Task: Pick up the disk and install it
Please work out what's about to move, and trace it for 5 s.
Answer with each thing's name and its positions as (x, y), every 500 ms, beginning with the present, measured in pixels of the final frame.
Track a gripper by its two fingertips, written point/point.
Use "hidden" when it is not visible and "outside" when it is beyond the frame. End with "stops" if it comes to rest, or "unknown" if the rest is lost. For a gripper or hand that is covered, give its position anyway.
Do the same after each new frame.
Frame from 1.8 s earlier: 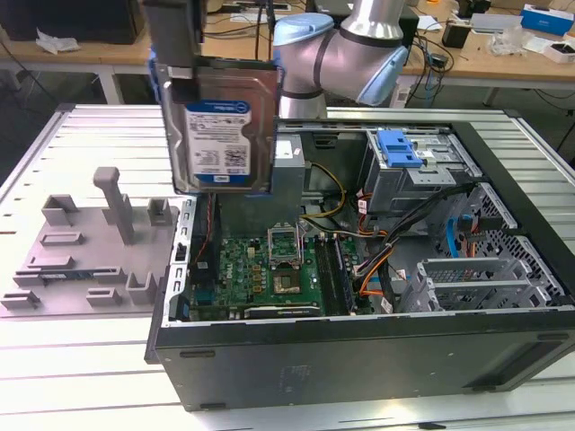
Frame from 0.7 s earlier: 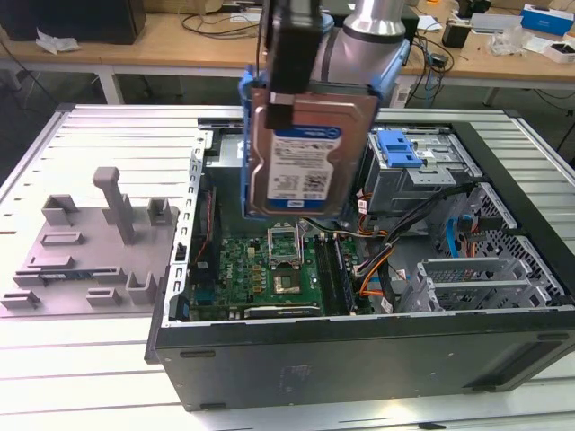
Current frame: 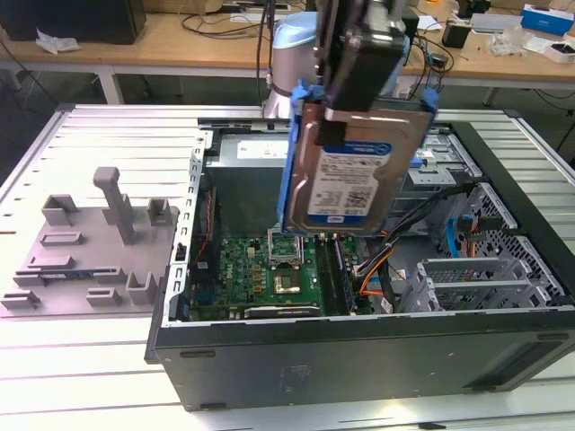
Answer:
hard drive in blue caddy: (351, 169) (369, 176) (380, 180) (379, 178) (378, 176) (377, 174) (379, 175) (381, 176) (384, 178) (387, 180) (393, 182)
gripper: (318, 123)/(322, 141) (347, 134)/(354, 153) (350, 135)/(357, 155) (350, 135)/(357, 155) (350, 135)/(357, 155) (349, 133)/(356, 153) (351, 131)/(358, 151) (353, 131)/(360, 152) (354, 136)/(361, 156) (354, 136)/(361, 157) (360, 137)/(367, 157)

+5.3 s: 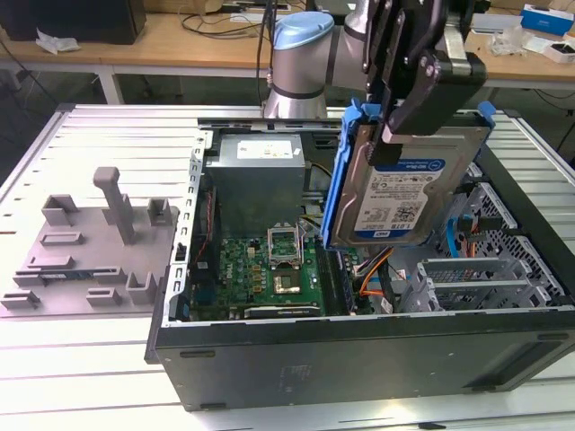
hard drive in blue caddy: (401, 184) (421, 189) (441, 193) (462, 197) (481, 198) (499, 199) (518, 200) (523, 201) stops
gripper: (369, 140)/(377, 160) (384, 145)/(393, 167) (414, 148)/(425, 169) (432, 151)/(444, 173) (454, 154)/(467, 176) (484, 155)/(500, 176) (501, 156)/(518, 177) (506, 157)/(522, 178) stops

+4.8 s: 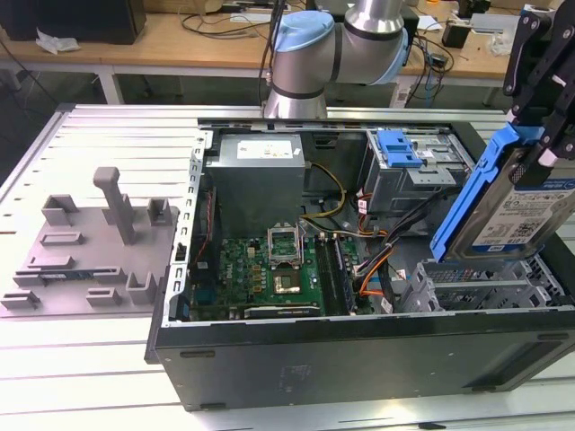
hard drive in blue caddy: (525, 202) (524, 205) (523, 208) (521, 210) (520, 212) (519, 215) (518, 217) (517, 220) (515, 222) stops
gripper: (506, 158)/(523, 179) (505, 159)/(522, 181) (504, 163)/(521, 185) (503, 166)/(519, 187) (502, 168)/(518, 190) (500, 170)/(516, 192) (499, 173)/(515, 194) (498, 175)/(513, 197) (497, 179)/(512, 200) (496, 182)/(511, 203) (493, 187)/(507, 209)

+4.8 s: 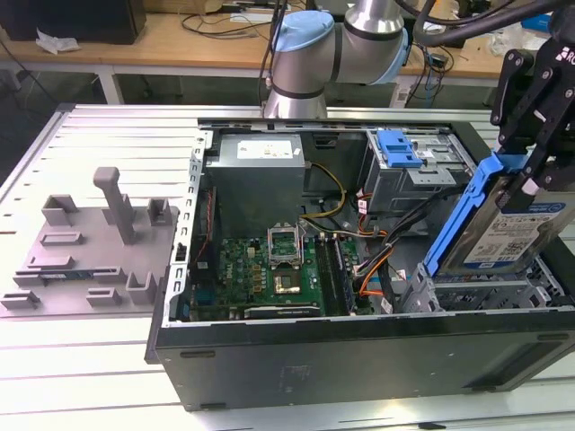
hard drive in blue caddy: (514, 225) (514, 226) (516, 224) (518, 220) (519, 218) (521, 217) (522, 215) (521, 217) stops
gripper: (494, 184)/(509, 206) (492, 188)/(506, 210) (497, 180)/(512, 202) (499, 176)/(514, 198) (498, 176)/(513, 198) (502, 173)/(517, 195) (502, 173)/(517, 194) (501, 174)/(516, 196) (499, 177)/(514, 198) stops

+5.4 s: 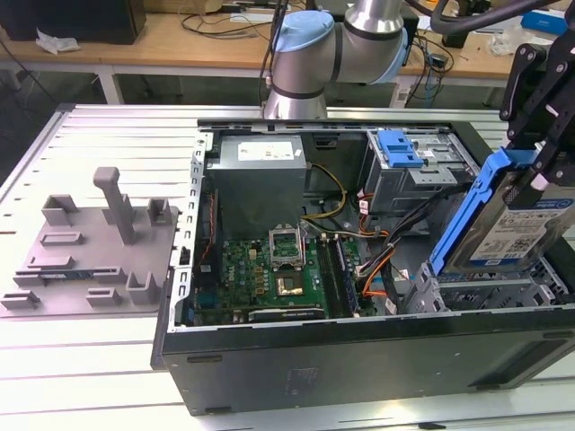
hard drive in blue caddy: (520, 222) (518, 225) (515, 229) (513, 234) (508, 241) (502, 247) (497, 254) (491, 260) (477, 280) (463, 301) (463, 301)
gripper: (501, 179)/(516, 201) (499, 182)/(514, 204) (495, 188)/(510, 209) (491, 193)/(505, 215) (486, 200)/(499, 222) (481, 208)/(494, 230) (476, 216)/(488, 238) (471, 225)/(482, 246) (465, 232)/(477, 256) (463, 228)/(479, 260) (463, 228)/(479, 260)

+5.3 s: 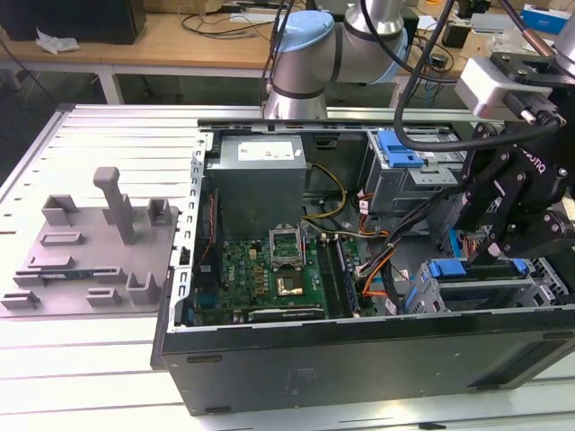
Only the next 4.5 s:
gripper: (463, 228)/(479, 260) (463, 228)/(479, 260) (461, 225)/(478, 255) (458, 218)/(477, 244) (464, 217)/(481, 237) (469, 202)/(481, 216) (476, 190)/(488, 202) (489, 192)/(502, 203) (497, 195)/(509, 205) (487, 192)/(498, 201)

